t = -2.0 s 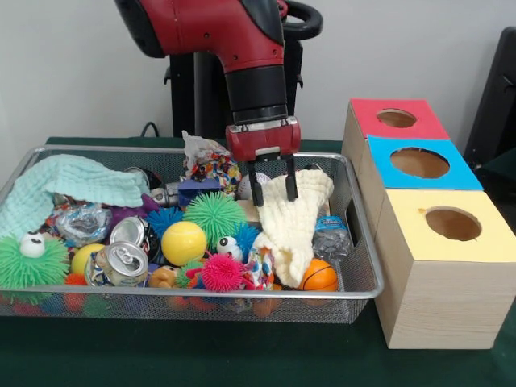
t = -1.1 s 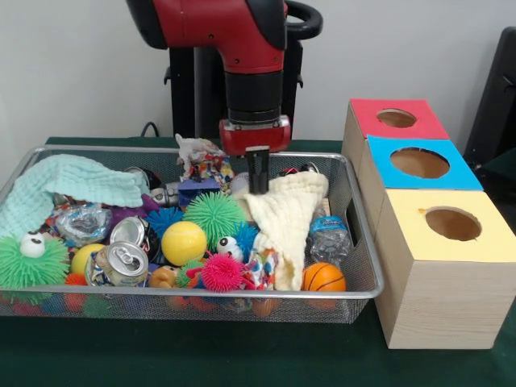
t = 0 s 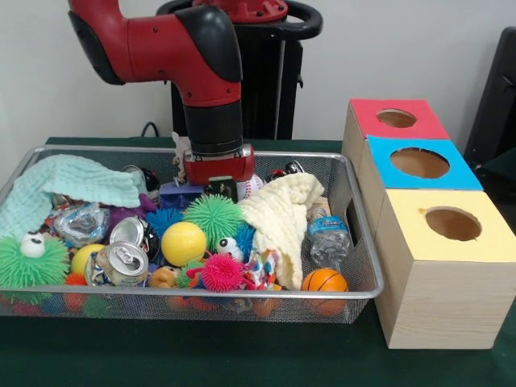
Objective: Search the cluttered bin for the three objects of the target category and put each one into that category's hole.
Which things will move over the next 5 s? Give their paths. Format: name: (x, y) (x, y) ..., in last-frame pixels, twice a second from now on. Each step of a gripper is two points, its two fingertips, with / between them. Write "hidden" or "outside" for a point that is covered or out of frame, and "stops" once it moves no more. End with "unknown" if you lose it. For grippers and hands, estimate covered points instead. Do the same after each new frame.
cream knitted cloth: (281, 219) (281, 220) (280, 221) (279, 222) (277, 218) (272, 214) (269, 214) (264, 219) (262, 222) (256, 226) (248, 221)
yellow ball: (184, 244) (184, 244) (184, 244) (184, 244) (184, 244) (182, 246) (181, 247) (180, 249) (175, 256) (171, 257) (171, 250)
green spiky ball: (213, 222) (213, 221) (213, 221) (213, 221) (210, 223) (207, 227) (206, 230) (204, 236) (202, 248) (196, 244) (202, 238)
gripper: (231, 221)/(226, 221) (249, 223)/(224, 227) (247, 217)/(222, 220) (245, 209)/(219, 212) (234, 203)/(207, 205) (226, 210)/(198, 212) (223, 211)/(195, 213) (218, 218)/(190, 220) (213, 236)/(185, 239) (211, 251)/(183, 255) (209, 209)/(181, 213)

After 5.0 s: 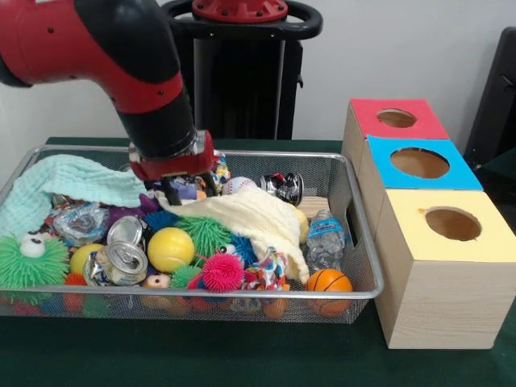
yellow ball: (171, 250) (173, 250) (173, 250) (173, 250) (173, 250) (171, 251) (166, 255) (158, 258) (167, 250) (182, 248) (185, 248)
crushed beige can: (115, 266) (115, 266) (115, 266) (115, 266) (115, 266) (115, 266) (114, 266) (103, 267) (109, 268) stops
gripper: (209, 210)/(181, 215) (206, 162)/(177, 166) (206, 145)/(177, 149) (212, 161)/(184, 166) (212, 213)/(184, 218) (217, 229)/(188, 235) (209, 232)/(180, 238) (197, 228)/(166, 233) (172, 232)/(137, 237) (151, 235)/(114, 240) (144, 267)/(107, 271)

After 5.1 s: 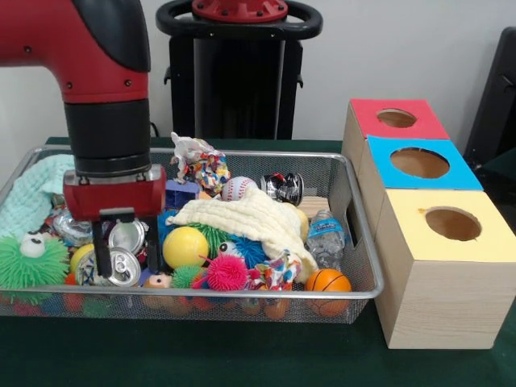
crushed beige can: (108, 268) (108, 268) (107, 268) (104, 267) (99, 267) (99, 268) (99, 268) (100, 268) (99, 268) stops
gripper: (148, 274)/(110, 278) (170, 284)/(134, 289) (180, 280)/(146, 284) (165, 274)/(132, 277) (164, 277)/(132, 279) (161, 285)/(128, 287) (161, 287)/(127, 289) (159, 290)/(126, 291) (156, 292)/(123, 292) (150, 294)/(117, 293) (148, 294)/(116, 292)

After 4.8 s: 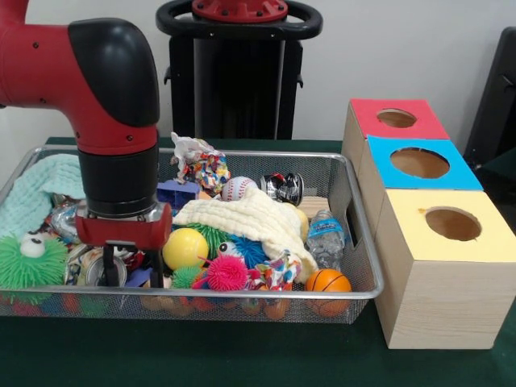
yellow ball: (185, 249) (185, 249) (187, 249) (188, 249) (189, 249) (189, 249) (189, 250) (189, 250) (191, 250) (196, 250) (196, 252)
crushed beige can: (96, 268) (96, 268) (98, 268) (104, 267) (108, 267) (110, 268) (110, 268) (108, 268) (102, 269) stops
gripper: (149, 294)/(116, 293) (149, 294)/(117, 291) (151, 294)/(119, 290) (163, 288)/(132, 283) (167, 285)/(136, 280) (164, 287)/(134, 281) (141, 285)/(141, 285) (138, 285)/(138, 285) (134, 284)/(134, 284) (162, 290)/(132, 283) (161, 293)/(132, 286)

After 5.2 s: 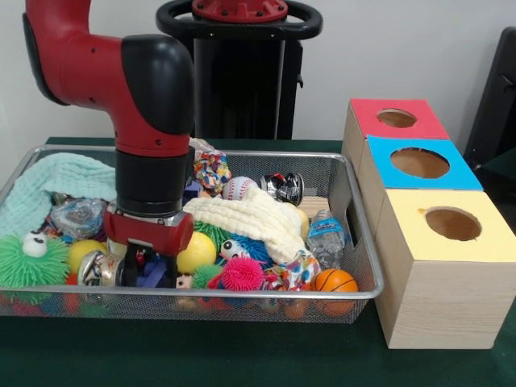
blue spiky ball: hidden hidden (167, 235) (169, 232) (170, 230) (169, 230) (167, 238) (162, 248) (161, 253) stops
yellow ball: (195, 253) (197, 252) (201, 249) (201, 249) (203, 245) (203, 244) (203, 249) (201, 255) stops
crushed beige can: (104, 273) (109, 271) (123, 266) (125, 268) (125, 269) (125, 269) (124, 270) stops
gripper: (161, 298)/(132, 291) (164, 298)/(137, 290) (174, 281)/(149, 272) (181, 267)/(156, 259) (195, 240)/(171, 233) (190, 238)/(166, 231) (184, 249)/(162, 242) (173, 279)/(150, 272) (175, 286)/(151, 279) stops

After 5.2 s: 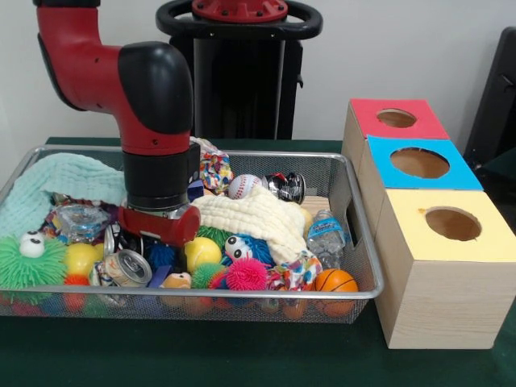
blue spiky ball: (162, 253) (164, 252) (164, 252) (164, 252) (164, 243) (165, 233) (167, 235) (168, 240) (170, 241) (170, 239) (165, 235)
yellow ball: (201, 256) (202, 256) (202, 256) (202, 256) (203, 249) (205, 239) (209, 238) (213, 239) (214, 241) (214, 241) (210, 239)
green spiky ball: (210, 243) (210, 243) (210, 243) (210, 243) (211, 241) (214, 238) (219, 235) stops
gripper: (175, 286)/(151, 280) (176, 285)/(152, 278) (176, 285)/(152, 278) (177, 284)/(153, 278) (178, 273)/(155, 267) (171, 242)/(148, 238) (184, 244)/(159, 240) (182, 255)/(156, 253) (183, 258)/(156, 257) (189, 262)/(161, 261) (175, 249)/(148, 248)

